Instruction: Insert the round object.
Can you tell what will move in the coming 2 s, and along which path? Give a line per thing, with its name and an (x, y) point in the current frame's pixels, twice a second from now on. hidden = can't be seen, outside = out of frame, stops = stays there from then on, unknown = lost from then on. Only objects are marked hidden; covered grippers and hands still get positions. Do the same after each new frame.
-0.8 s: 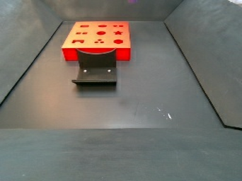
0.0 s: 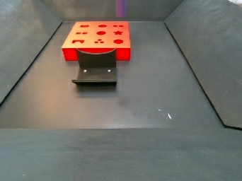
purple cylindrical peg: (121, 8) (112, 11) (104, 14) (103, 16) (102, 17)

